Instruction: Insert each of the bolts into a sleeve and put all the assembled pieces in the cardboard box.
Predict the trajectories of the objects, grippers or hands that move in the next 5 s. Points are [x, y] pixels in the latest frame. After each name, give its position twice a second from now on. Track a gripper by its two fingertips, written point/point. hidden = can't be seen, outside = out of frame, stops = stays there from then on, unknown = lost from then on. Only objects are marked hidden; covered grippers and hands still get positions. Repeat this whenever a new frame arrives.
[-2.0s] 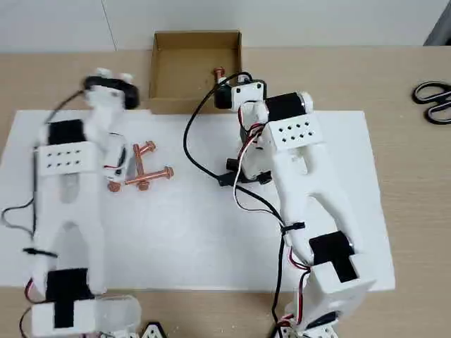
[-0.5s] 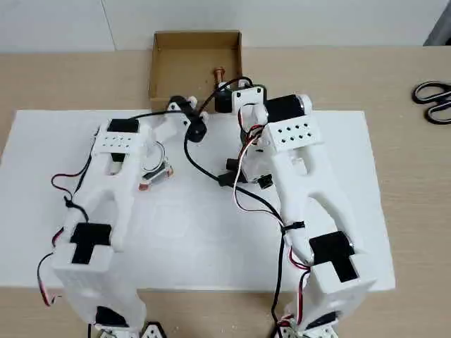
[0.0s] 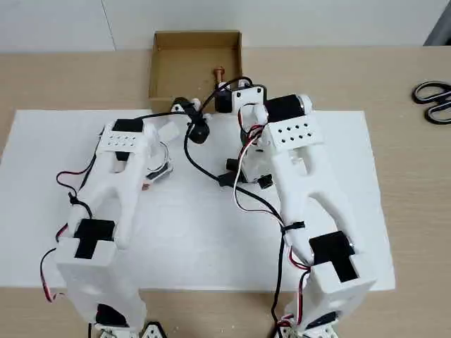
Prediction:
copper bolt: [150, 176] hidden hidden hidden hidden [164, 178] [144, 215] [137, 233] [137, 235] [137, 234] [128, 191]
black sleeve: [264, 180] [264, 180] [267, 173] [269, 168] [273, 168] [278, 169] stops
left gripper: [156, 168]/[165, 179] [159, 169]/[163, 177] [152, 138]/[159, 143] [147, 117]/[157, 120] [154, 141]/[166, 144] [161, 164]/[175, 168] [144, 201]/[155, 205] [137, 220]/[147, 223] [137, 222]/[147, 226] [137, 221]/[147, 225] [128, 177]/[140, 180]
right gripper: [256, 178]/[271, 174] [256, 178]/[271, 174] [257, 170]/[272, 166] [259, 165]/[275, 160] [264, 168]/[280, 163] [268, 172]/[286, 165] [270, 174]/[288, 167] stops

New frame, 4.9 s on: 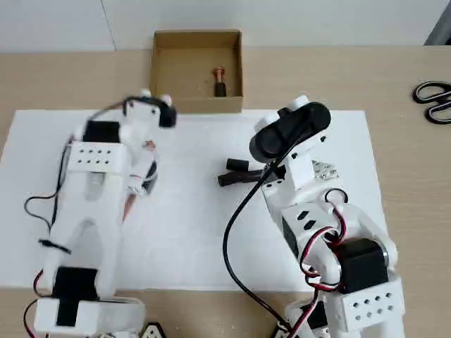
copper bolt: [132, 198] [114, 162] [148, 145] [187, 133] [221, 133] [231, 141] [233, 148] [232, 150] [232, 152] [234, 155] [235, 162]
left gripper: [132, 186]/[143, 189] [111, 142]/[125, 144] [141, 128]/[158, 130] [179, 117]/[197, 120] [214, 116]/[230, 120] [223, 124]/[240, 127] [225, 132]/[242, 136] [224, 135]/[241, 138] [224, 137]/[241, 140] [226, 141]/[243, 144] [227, 148]/[244, 150]
right gripper: [271, 175]/[288, 168] [271, 175]/[288, 168] [259, 184]/[276, 177] [244, 191]/[261, 184] [232, 196]/[248, 189] stops

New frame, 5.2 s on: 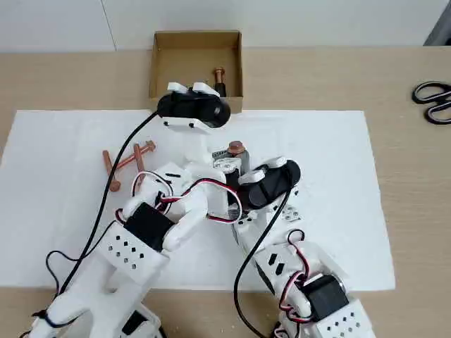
copper bolt: [235, 165] [238, 179] hidden hidden hidden [245, 194] hidden [239, 53] hidden hidden hidden
black sleeve: hidden hidden hidden hidden hidden hidden hidden [242, 61] [221, 67] [205, 78] [206, 82]
left gripper: [228, 151]/[245, 153] [231, 166]/[247, 169] [232, 174]/[248, 180] [232, 178]/[249, 187] [225, 175]/[248, 189] [209, 170]/[232, 181] [155, 173]/[175, 181] [122, 183]/[141, 190] [115, 193]/[133, 199] [117, 197]/[135, 203] [117, 197]/[135, 204]
right gripper: [230, 199]/[247, 192] [231, 198]/[248, 191] [232, 197]/[248, 190] [232, 197]/[248, 190] [232, 198]/[248, 191] [237, 195]/[253, 188] [257, 178]/[273, 172] [243, 100]/[258, 94] [213, 68]/[228, 64] [198, 79]/[212, 74] [199, 83]/[214, 78]

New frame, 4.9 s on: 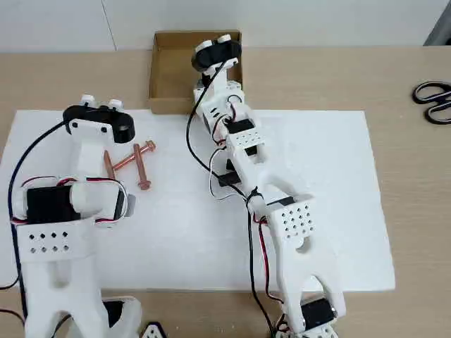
black sleeve: [206, 82] hidden [209, 91] [209, 91] [209, 91] hidden [209, 91] stops
left gripper: [117, 197]/[135, 204] [117, 198]/[135, 204] [117, 195]/[135, 202] [98, 192]/[125, 195] [62, 195]/[99, 196] [37, 204]/[76, 205] stops
right gripper: [199, 83]/[214, 79] [199, 81]/[218, 76] [224, 63]/[243, 58] [234, 86]/[254, 81] [238, 129]/[255, 122] [243, 157]/[257, 146] [241, 171]/[254, 159] [243, 178]/[256, 166] [244, 180]/[258, 168] [253, 177]/[266, 167] [259, 174]/[275, 166]

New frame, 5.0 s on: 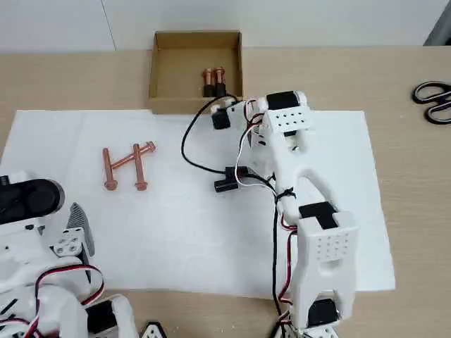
black sleeve: hidden [266, 177] [262, 181] [261, 182] [264, 181] [273, 165] [275, 158] [276, 159] [276, 162] stops
left gripper: [37, 201]/[75, 204] [37, 201]/[75, 204] [37, 201]/[75, 204] [37, 201]/[75, 204] [37, 201]/[75, 204] [41, 188]/[74, 185] [90, 157]/[114, 155] [110, 151]/[131, 151] [121, 153]/[140, 155] [130, 162]/[149, 166] [134, 169]/[147, 172]
right gripper: [259, 174]/[275, 166] [258, 175]/[276, 172] [253, 180]/[271, 175] [253, 182]/[268, 178] [256, 180]/[271, 178] [265, 164]/[280, 161] [268, 156]/[282, 153] [268, 158]/[283, 154] [268, 161]/[283, 157] stops

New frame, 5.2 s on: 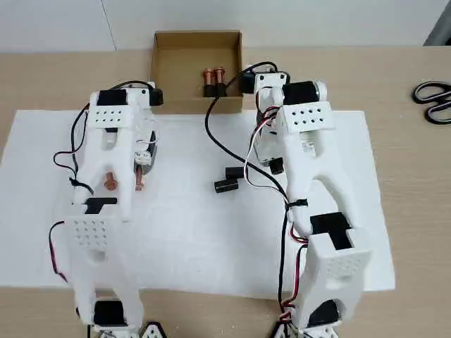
copper bolt: [139, 168] [152, 166] [150, 178] [148, 189] [145, 207] [153, 219] stops
black sleeve: [276, 163] [276, 163] [281, 163] [287, 162] [288, 162] [288, 162] [288, 162] [288, 162] [301, 161] stops
left gripper: [135, 169]/[144, 172] [148, 167]/[158, 170] [145, 177]/[151, 183] [142, 187]/[145, 196] [140, 203]/[142, 213] [140, 200]/[140, 215] [128, 179]/[135, 192] [115, 151]/[128, 164] [116, 167]/[134, 165] [136, 205]/[152, 194] [142, 223]/[157, 208]
right gripper: [268, 162]/[283, 158] [268, 162]/[283, 158] [274, 161]/[288, 158] [279, 160]/[294, 157] [280, 160]/[295, 157] [280, 160]/[295, 157] [280, 160]/[295, 157] [280, 160]/[295, 157] [293, 158]/[308, 157] stops

